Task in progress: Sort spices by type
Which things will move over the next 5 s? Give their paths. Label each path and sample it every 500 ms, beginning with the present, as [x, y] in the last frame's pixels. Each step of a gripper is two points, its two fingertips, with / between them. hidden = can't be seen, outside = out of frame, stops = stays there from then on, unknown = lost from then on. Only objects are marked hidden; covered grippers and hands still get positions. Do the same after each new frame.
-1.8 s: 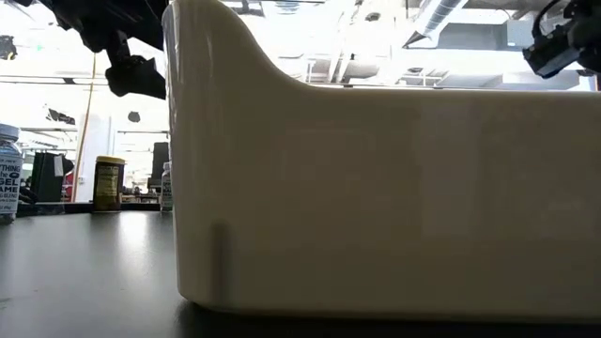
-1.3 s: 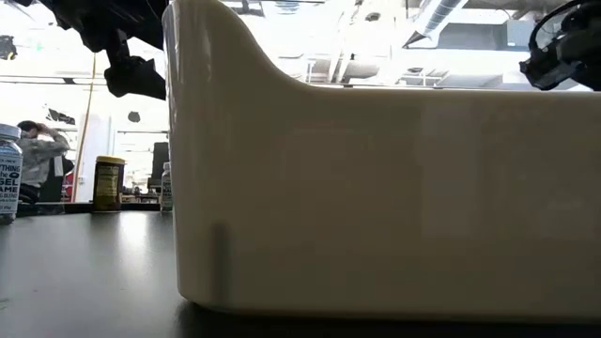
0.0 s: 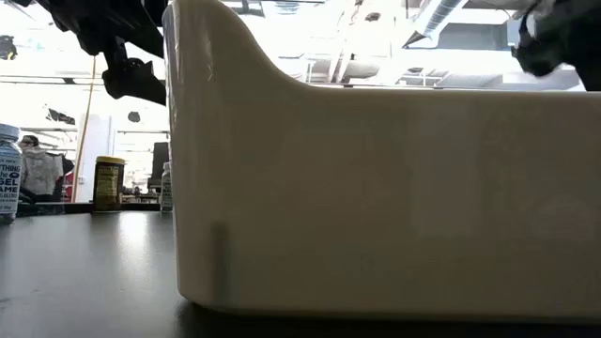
left gripper: [180, 110]/[184, 69] [180, 109]/[184, 69] [180, 109]/[184, 68] [180, 109]/[184, 68] [180, 109]/[184, 68] [180, 109]/[184, 68] [180, 109]/[184, 68] [180, 110]/[184, 69] [179, 113]/[183, 74] [179, 113]/[183, 75] [186, 101]/[189, 56]
right gripper: [578, 127]/[599, 131] [515, 82]/[534, 96] [452, 38]/[470, 60] [445, 63]/[460, 81] [434, 96]/[448, 106] [413, 131]/[429, 138] [395, 152]/[414, 158] [386, 169]/[406, 174] [393, 170]/[408, 175] [412, 130]/[425, 141] [420, 78]/[431, 98]

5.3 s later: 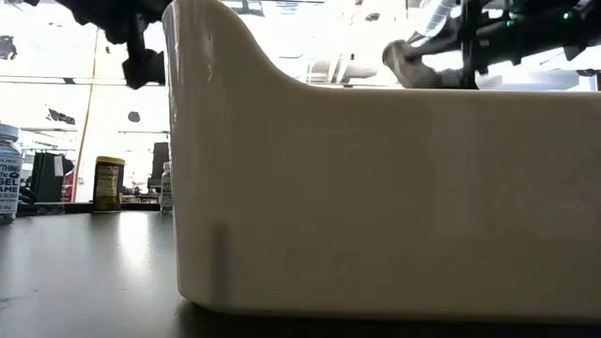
cylindrical spice jar with yellowish label: [411, 69] [406, 22] [406, 12] [410, 2] hidden hidden hidden hidden hidden hidden [385, 0]
left gripper: [195, 83]/[197, 23] [224, 11]/[225, 0] [304, 6]/[303, 0] [371, 0]/[366, 0] [376, 0]/[371, 0] [380, 0]/[376, 0] [385, 0]/[380, 0] stops
right gripper: [405, 56]/[413, 84] [401, 4]/[408, 39] [403, 1]/[401, 28] [408, 0]/[398, 17] [403, 0]/[396, 12] [399, 0]/[393, 8] [394, 0]/[391, 3] [394, 0]/[391, 4] [394, 0]/[391, 5] [394, 0]/[392, 7] [394, 0]/[381, 14]

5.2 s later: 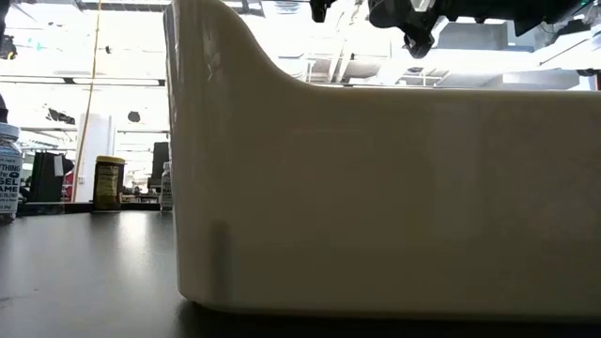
cylindrical spice jar with yellowish label: [385, 0] [368, 20] [324, 72] hidden hidden hidden hidden hidden hidden hidden hidden
left gripper: [387, 0]/[381, 0] [366, 12]/[373, 7] [322, 70]/[336, 57] [272, 115]/[286, 107] [262, 147]/[278, 142] [264, 156]/[282, 152] [266, 162]/[285, 158] [268, 174]/[291, 172] [268, 184]/[292, 184] [265, 187]/[290, 187] [262, 190]/[291, 190]
right gripper: [394, 0]/[377, 17] [410, 3]/[395, 50] [420, 27]/[407, 69] [413, 52]/[414, 86] [400, 77]/[415, 103] [393, 89]/[414, 114] [391, 96]/[414, 120] stops

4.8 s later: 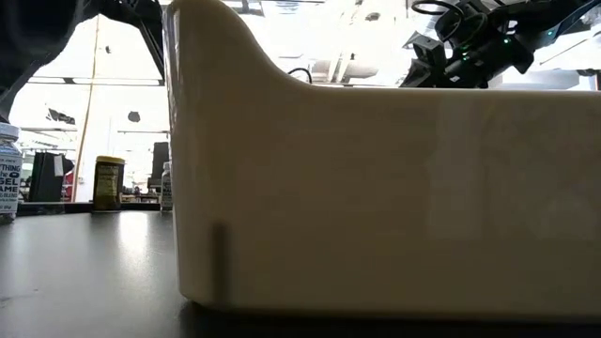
left gripper: [263, 190]/[289, 190] [261, 191]/[296, 191] [258, 192]/[302, 192] [255, 182]/[301, 182] [255, 164]/[302, 161] [268, 117]/[313, 94] [246, 80]/[281, 57] [221, 52]/[230, 14] [191, 35]/[193, 13] [161, 18]/[155, 12] [140, 7]/[134, 1]
right gripper: [393, 98]/[415, 121] [393, 98]/[415, 121] [393, 98]/[415, 121] [393, 98]/[415, 121] [393, 98]/[415, 121] [393, 98]/[415, 121] [385, 93]/[408, 115] [384, 90]/[408, 108] [415, 85]/[445, 100] [446, 80]/[482, 93] [452, 97]/[495, 108]

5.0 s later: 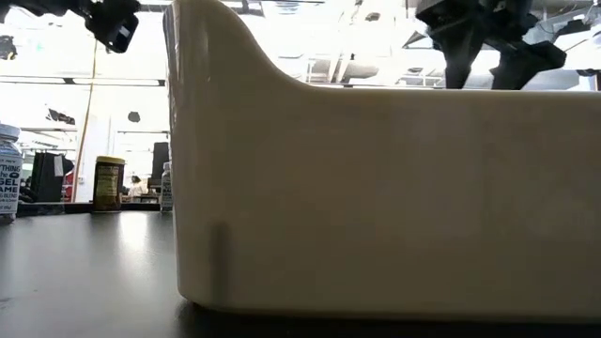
left gripper: [140, 7]/[134, 1] [146, 21]/[142, 15] [145, 34]/[140, 29] [143, 48]/[139, 43] [141, 62]/[137, 56] [140, 64]/[136, 59] stops
right gripper: [452, 97]/[495, 108] [459, 125]/[477, 120] outside outside outside outside outside outside outside outside outside

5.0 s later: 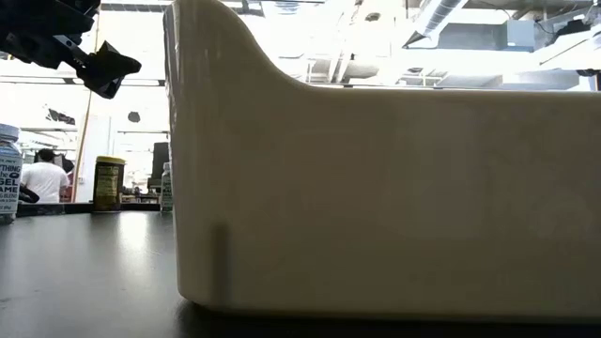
right gripper: outside outside outside outside outside outside [531, 37]/[552, 15] [567, 58]/[596, 45] [569, 75]/[599, 60] [540, 74]/[550, 53] [512, 73]/[500, 46]

